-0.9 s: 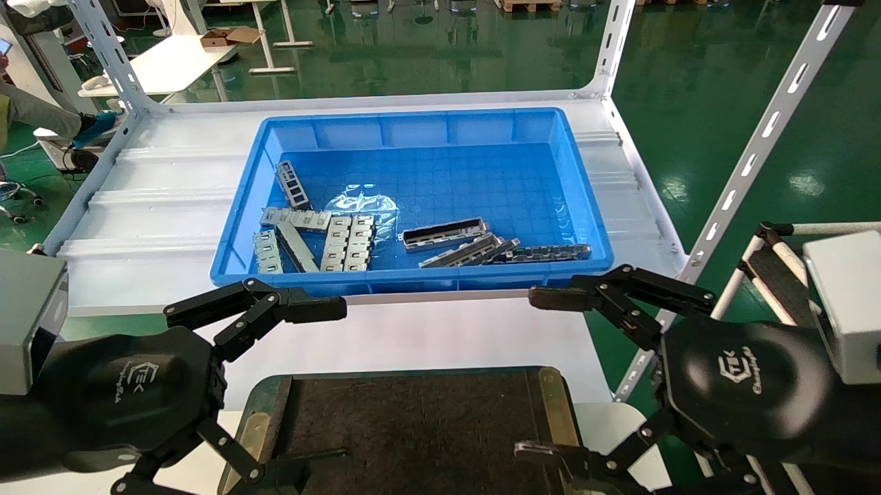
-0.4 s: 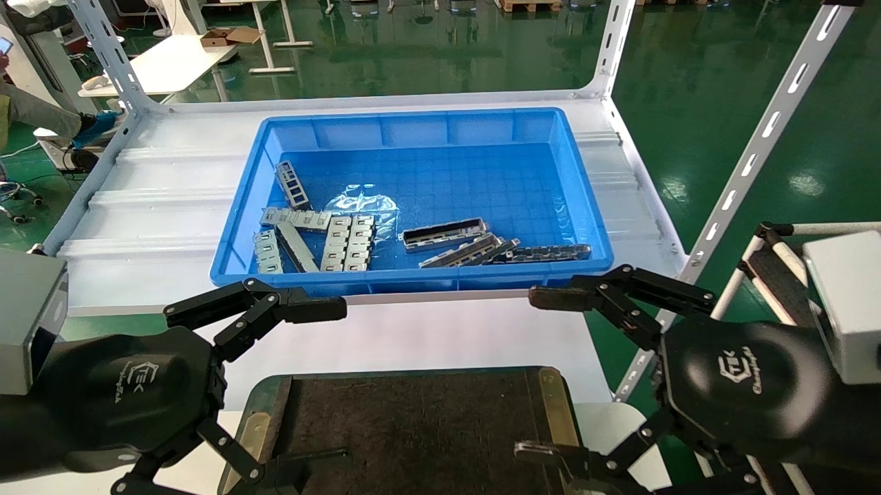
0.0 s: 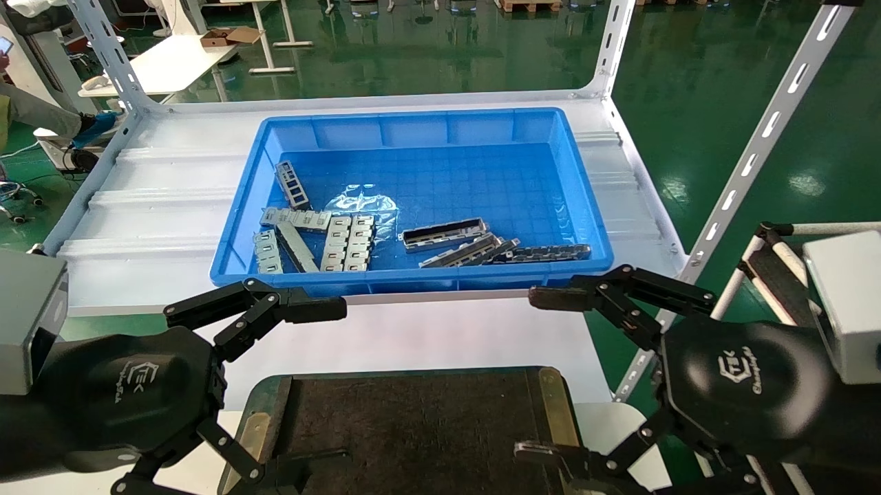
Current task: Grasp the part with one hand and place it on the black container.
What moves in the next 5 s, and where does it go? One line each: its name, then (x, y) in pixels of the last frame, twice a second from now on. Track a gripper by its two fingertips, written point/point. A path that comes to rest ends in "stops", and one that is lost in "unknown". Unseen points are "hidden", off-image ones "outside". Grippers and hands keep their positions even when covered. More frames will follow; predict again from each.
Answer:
silver metal channel part: (445, 234) (445, 234) (445, 234) (445, 234) (445, 234) (445, 234) (445, 234) (444, 233) (438, 223) (428, 214) (445, 173)
robot's left gripper: (336, 438)/(334, 319) (336, 438)/(334, 319) (351, 414)/(343, 304) (395, 313)/(371, 240) (424, 234)/(393, 184) (440, 222)/(408, 183) (445, 231)/(412, 197) (437, 238)/(405, 209) (430, 239)/(407, 219) (420, 231)/(409, 222) (432, 196)/(423, 189)
robot's right gripper: (574, 437)/(575, 317) (574, 437)/(575, 317) (574, 437)/(575, 317) (574, 437)/(575, 317) (574, 437)/(575, 317) (574, 437)/(575, 317) (574, 437)/(575, 317) (569, 431)/(571, 321) (557, 408)/(560, 336) (550, 382)/(551, 357) (550, 372)/(550, 366)

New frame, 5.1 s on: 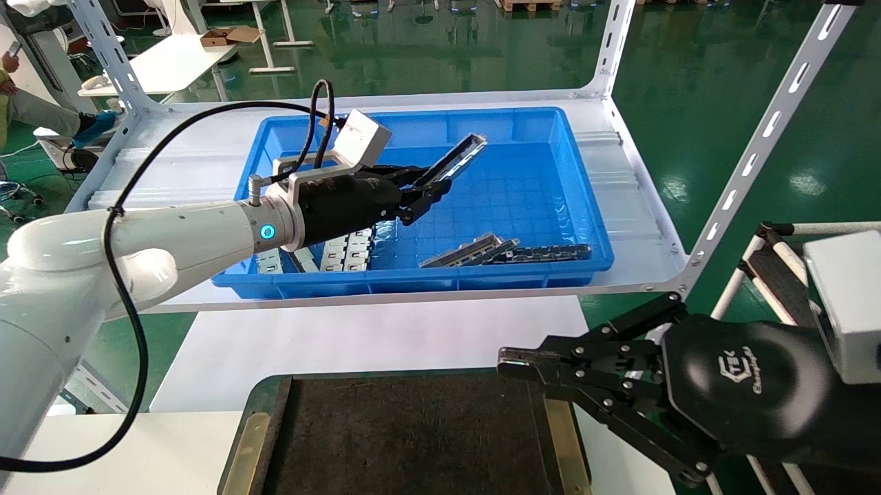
silver metal channel part: (449, 165) (473, 206) (488, 310) (472, 379) (457, 399) (445, 398) (442, 399) (445, 400) stops
robot's left gripper: (438, 190)/(429, 182) (457, 221)/(449, 210) (470, 324)/(462, 313) (463, 398)/(453, 392) (455, 416)/(444, 414) (446, 413)/(436, 413) (443, 414)/(433, 415) (447, 414)/(435, 415) (454, 401)/(432, 399) (458, 390)/(421, 375) (455, 431)/(416, 396)
robot's right gripper: (550, 372)/(550, 366) (550, 372)/(550, 366) (550, 372)/(550, 366) (550, 372)/(550, 366) (550, 372)/(550, 366) (550, 372)/(550, 366) (550, 372)/(550, 366) (550, 373)/(550, 364) (552, 390)/(553, 349) (562, 419)/(565, 328) (572, 435)/(574, 319)

